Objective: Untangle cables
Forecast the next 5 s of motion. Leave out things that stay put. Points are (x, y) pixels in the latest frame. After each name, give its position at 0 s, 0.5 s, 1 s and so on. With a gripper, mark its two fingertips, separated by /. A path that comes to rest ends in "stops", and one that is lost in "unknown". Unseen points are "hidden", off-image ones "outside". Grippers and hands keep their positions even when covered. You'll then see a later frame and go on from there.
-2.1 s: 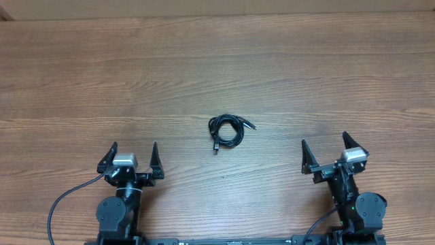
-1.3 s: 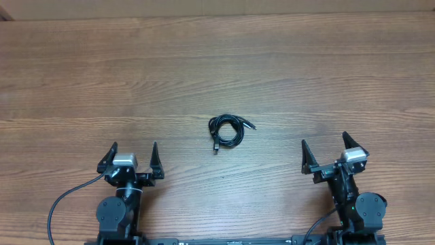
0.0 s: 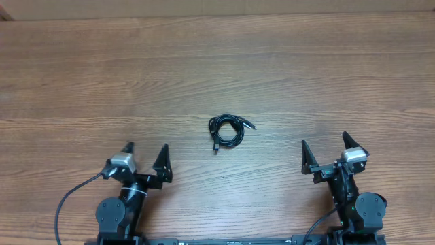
black cable with silver plugs: (227, 129) (227, 129) (227, 129) (227, 129) (227, 129) (227, 129) (228, 129) (228, 129) (229, 128) (230, 127) (227, 119)
robot's left gripper: (132, 143)/(163, 145) (129, 131)/(158, 145) (111, 122)/(154, 137) (143, 109)/(178, 112) (185, 130)/(215, 128) (199, 119)/(228, 118) (208, 117)/(226, 116) (212, 120)/(220, 119) (215, 123)/(224, 123) (220, 126)/(221, 126) (223, 98)/(224, 98)

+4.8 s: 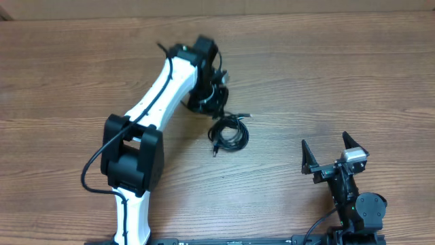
black cable with silver plugs: (226, 125) (228, 111) (226, 98) (208, 104) (196, 111) (192, 120) (192, 122) (192, 122) (192, 122) (194, 114) (199, 93)
black USB cable: (230, 133) (230, 133) (230, 132) (230, 132) (230, 132) (230, 132) (230, 132) (230, 132) (230, 132) (227, 127) (220, 115)
robot's left gripper: (221, 116)/(221, 116) (223, 80)/(224, 80) (203, 40)/(204, 40) (150, 40)/(151, 39) (113, 74)/(114, 74) (109, 96)/(137, 84) (137, 108)/(167, 92) (158, 122)/(188, 109) (175, 122)/(198, 112) (179, 125)/(195, 118) (187, 103)/(187, 103)

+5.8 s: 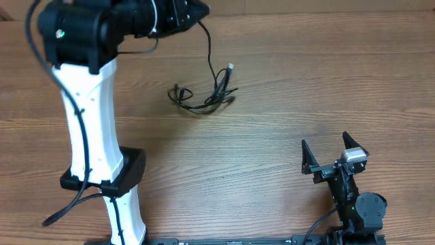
black cable with silver plugs: (207, 60) (195, 55) (190, 54) (164, 63) (141, 75) (133, 87) (125, 93) (122, 94) (122, 94) (122, 94) (130, 92)
black USB cable: (208, 95) (212, 102) (215, 105) (214, 105) (213, 104) (212, 103) (210, 102) stops
robot's left gripper: (206, 10)/(206, 9) outside outside outside (67, 13)/(67, 13) (94, 40)/(94, 40) (64, 68)/(96, 46) (117, 63)/(151, 46) (146, 79)/(177, 69) (147, 59)/(176, 64) (159, 70)/(182, 78)

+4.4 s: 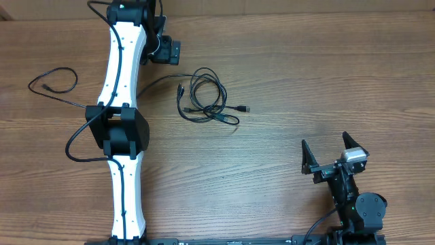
black cable with silver plugs: (122, 94) (127, 92) (137, 89) (146, 87) (169, 80) (178, 69) (152, 78) (130, 81) (117, 88) (111, 94) (111, 94)
black USB cable: (209, 101) (209, 100) (209, 98) (209, 95) (217, 89) (215, 84) stops
robot's left gripper: (146, 61)/(176, 61) (158, 68)/(181, 76) (165, 76)/(179, 81) (174, 69)/(174, 69) (199, 18)/(199, 18) outside outside outside (30, 43)/(54, 17) (66, 68)/(92, 47) (110, 80)/(134, 62)

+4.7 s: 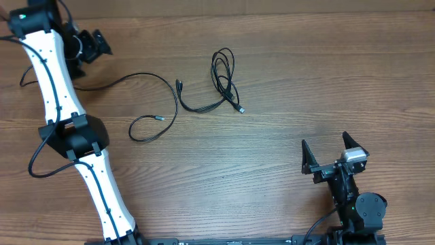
black cable with silver plugs: (111, 94) (111, 94) (112, 95) (113, 96) (92, 80) (72, 65) (51, 49) (57, 38) (86, 37) (77, 63) (40, 64)
robot's left gripper: (87, 72)/(111, 52) (120, 80)/(144, 63) (121, 81)/(144, 63) (131, 85)/(143, 76) (117, 58)/(117, 58) outside outside outside outside (24, 47)/(25, 47) outside

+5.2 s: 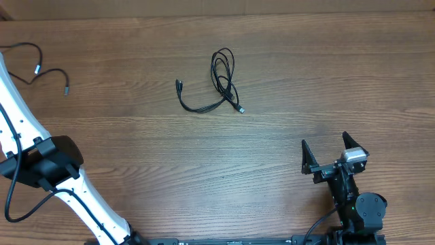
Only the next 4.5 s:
black cable with silver plugs: (24, 63) (29, 75) (68, 60) (82, 59) (82, 59) (82, 59) (82, 59) (81, 57) (75, 54) (72, 53)
robot's left gripper: outside (10, 45)/(10, 45) (115, 40)/(115, 40) (106, 53)/(134, 44) (53, 92)/(75, 70) (63, 100)/(79, 83) (69, 94)/(75, 89) (71, 90)/(71, 90) (30, 44)/(31, 43) (38, 68)/(49, 55)

